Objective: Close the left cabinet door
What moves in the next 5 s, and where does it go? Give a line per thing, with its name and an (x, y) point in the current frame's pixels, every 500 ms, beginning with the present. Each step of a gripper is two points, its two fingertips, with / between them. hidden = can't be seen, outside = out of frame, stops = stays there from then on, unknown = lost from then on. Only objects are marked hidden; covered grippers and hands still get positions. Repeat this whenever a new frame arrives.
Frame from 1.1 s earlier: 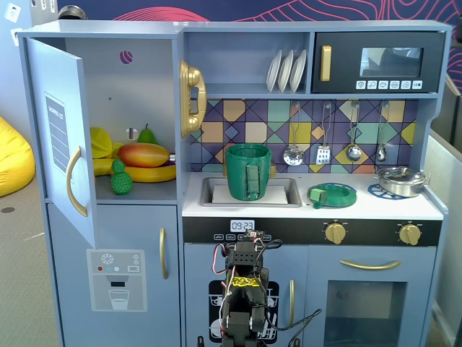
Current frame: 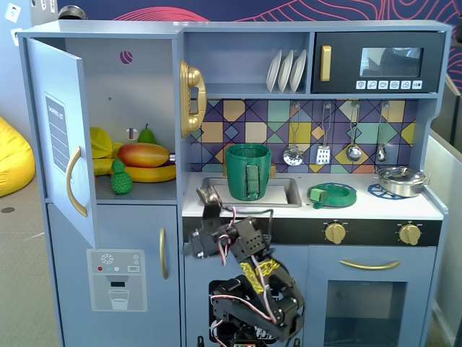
blue cabinet door with shopping list: (64, 135) (64, 135) (64, 135) (64, 135) (68, 134) (74, 133) (93, 127) (103, 120) stops
gripper: (191, 256)/(191, 256) (133, 194)/(133, 194) (78, 193)/(78, 193) (22, 207)/(22, 207) (12, 202)/(12, 203) (34, 198)/(34, 198) (81, 172)/(81, 172) (127, 159)/(127, 159) (145, 157)/(145, 157) (160, 174)/(160, 174) (235, 237)/(235, 237)

